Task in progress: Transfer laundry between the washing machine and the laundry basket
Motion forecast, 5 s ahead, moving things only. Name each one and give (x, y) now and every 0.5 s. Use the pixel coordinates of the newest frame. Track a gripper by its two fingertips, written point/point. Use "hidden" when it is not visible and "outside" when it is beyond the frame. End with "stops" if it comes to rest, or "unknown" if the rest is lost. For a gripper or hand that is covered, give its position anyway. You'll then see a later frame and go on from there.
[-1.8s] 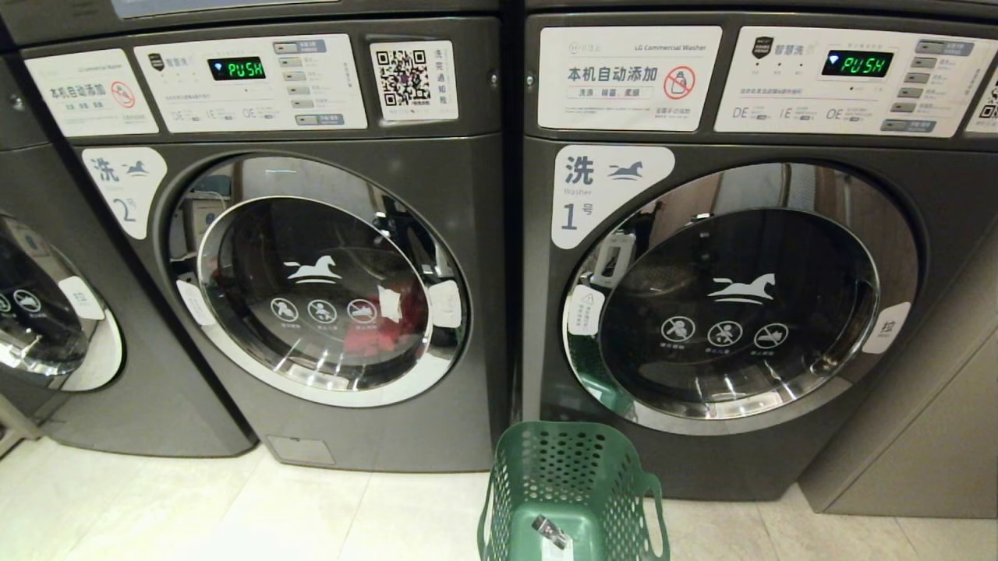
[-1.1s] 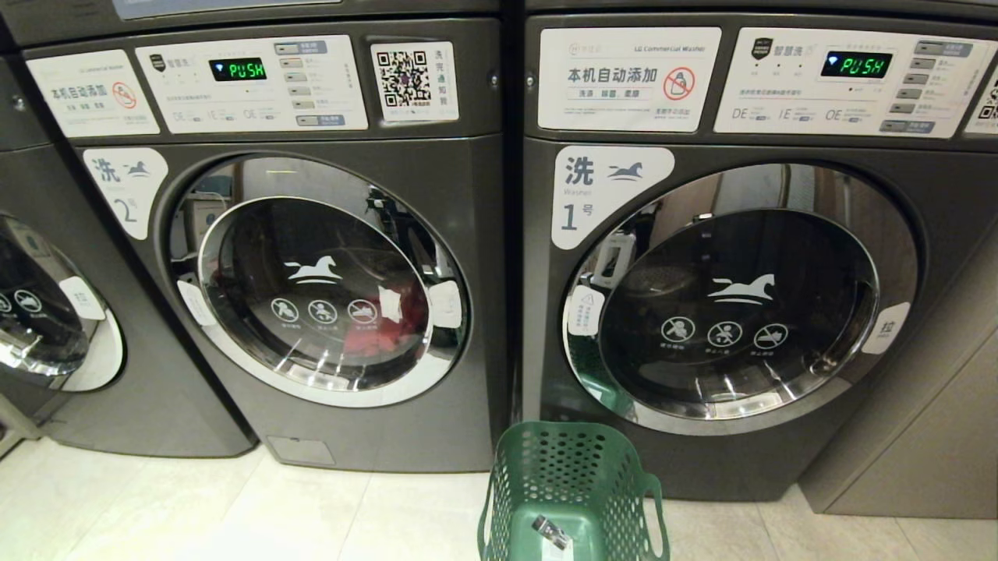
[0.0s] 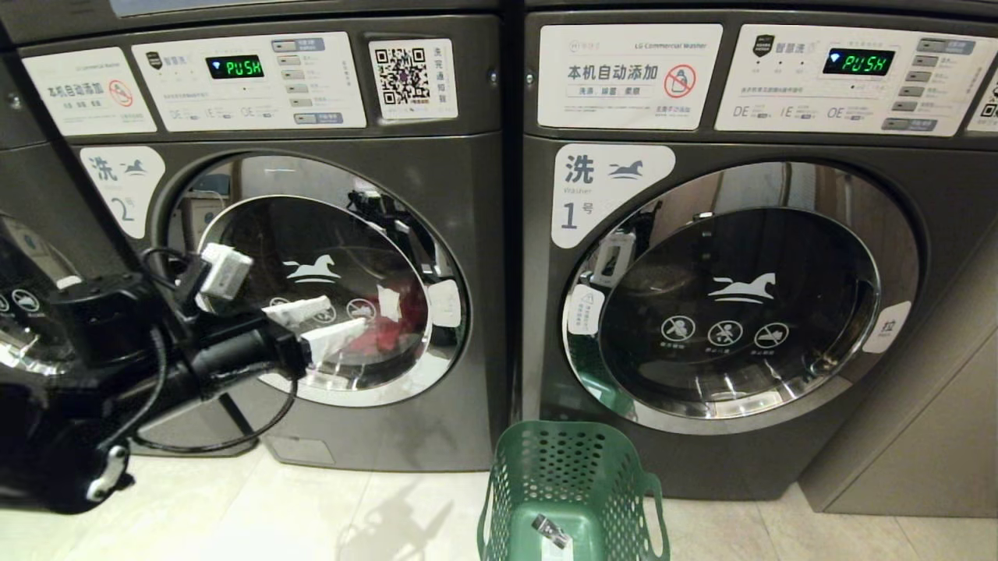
left gripper: (329, 302)/(366, 323) (365, 312)/(398, 336) (388, 310)/(421, 333) (406, 306)/(439, 329) (424, 302)/(457, 324) (429, 299)/(462, 321) stops

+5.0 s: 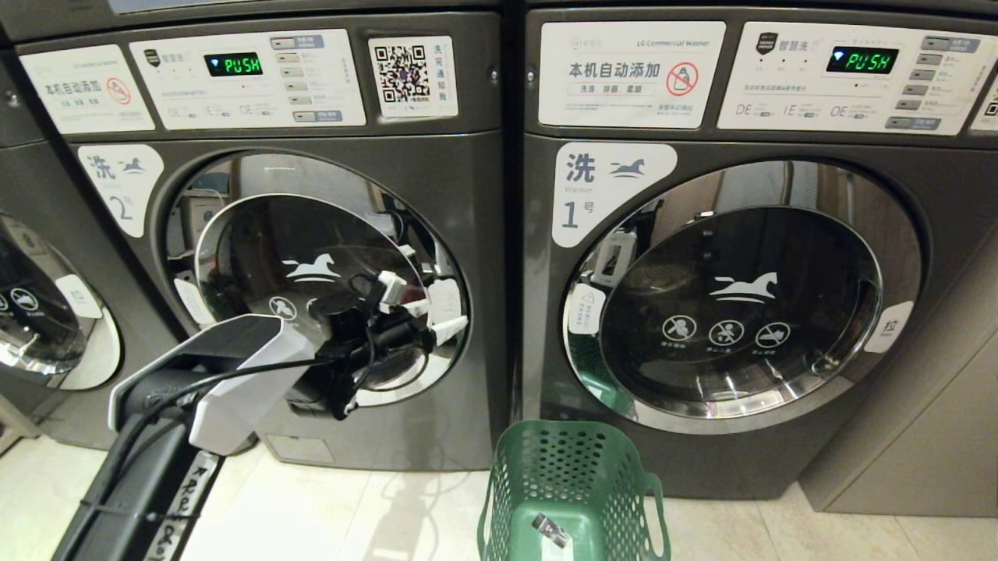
left gripper: (434, 304)/(466, 321) (432, 304)/(462, 325) (433, 304)/(465, 324) (437, 304)/(469, 323) (437, 304)/(469, 324) (436, 304)/(469, 324) (435, 307)/(467, 328) (433, 311)/(465, 332) (425, 311)/(459, 333) (416, 310)/(450, 331) (405, 309)/(440, 331)

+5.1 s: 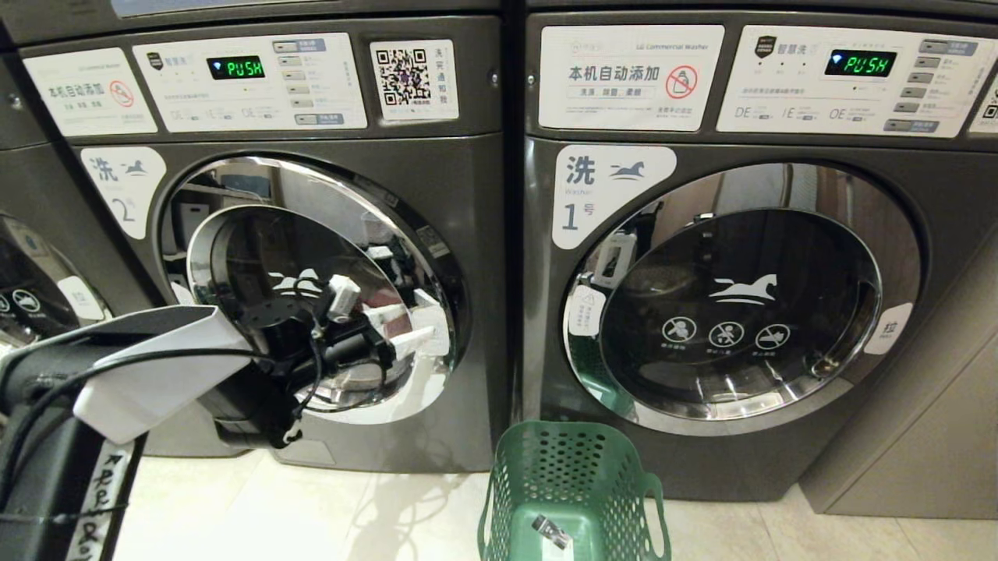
round glass washer door: (306, 291) (297, 298) (291, 306) (276, 317) (246, 340) (200, 369) (155, 385) (112, 394) (57, 397) (26, 395) (15, 393)
left gripper: (401, 309)/(435, 332) (383, 326)/(418, 349) (307, 303)/(342, 319) (220, 285)/(276, 287) outside (3, 67)/(34, 87) (48, 159)/(99, 173) (6, 278)/(65, 292) (0, 312)/(40, 325) (10, 315)/(77, 327) (59, 379)/(121, 378)

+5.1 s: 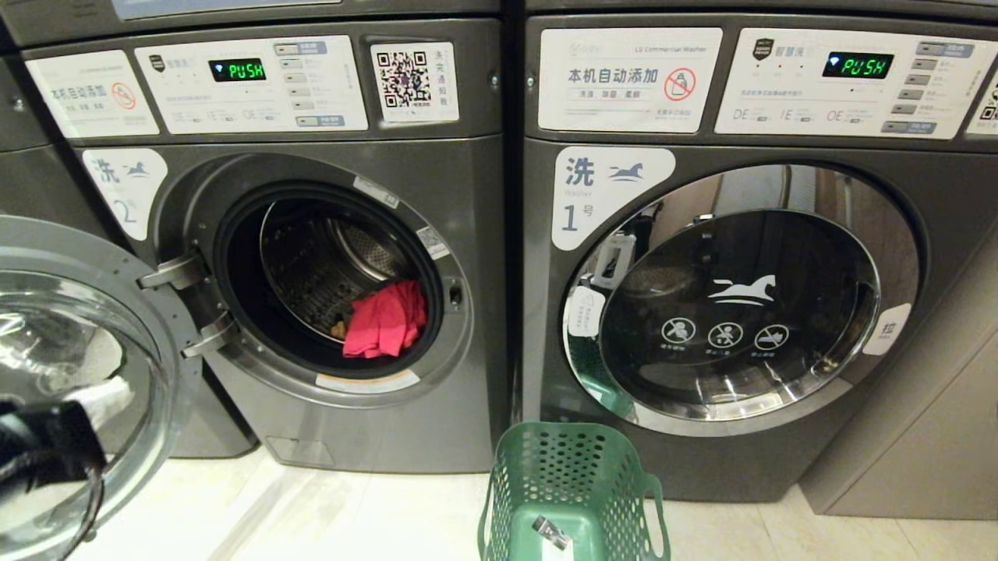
round glass washer door: (14, 393) (11, 384) (12, 367) (16, 352) (16, 357) (52, 360) (100, 357) (146, 357) (191, 359) (230, 360) (262, 359)
red garment: (385, 321) (385, 321) (385, 321) (386, 321) (390, 323) (430, 323) (468, 323) (508, 323) (547, 323) (586, 322) (607, 321)

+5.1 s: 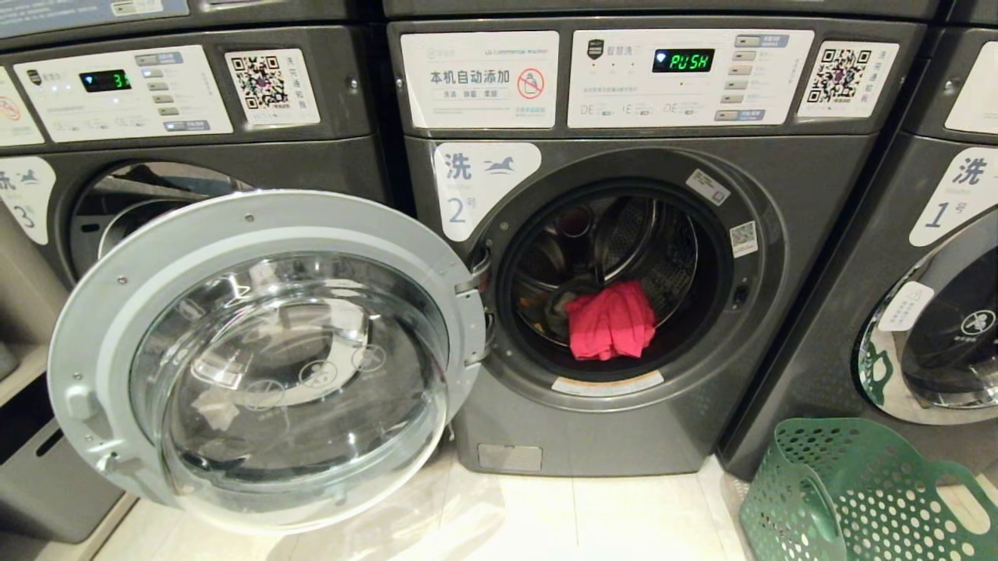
round glass washer door: (267, 358) (253, 351) (228, 336) (204, 322) (184, 309) (186, 308) (273, 269) (396, 239) (516, 228) (471, 228) (368, 229)
red garment: (610, 321) (612, 310) (619, 287) (627, 263) (635, 240) (636, 240) (713, 259) (810, 288) (894, 319) (868, 322) (812, 324)

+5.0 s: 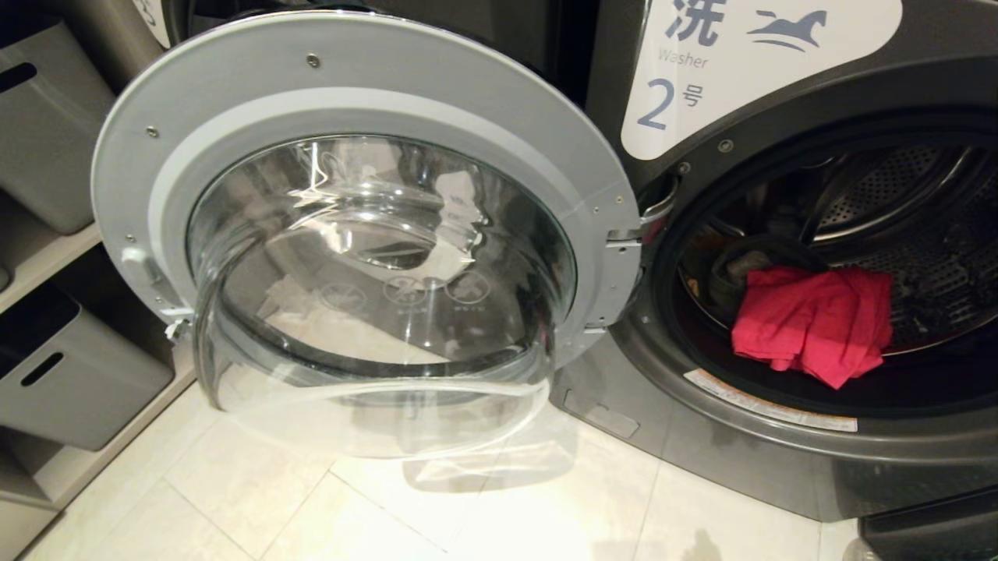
round glass washer door: (368, 229) (348, 231) stops
right gripper: outside outside outside (917, 467)/(932, 451) (844, 413)/(875, 388) (771, 359)/(818, 325) (747, 343)/(799, 311) (750, 331)/(785, 309) (773, 323)/(783, 315) (802, 331)/(811, 323) (834, 340)/(844, 332)

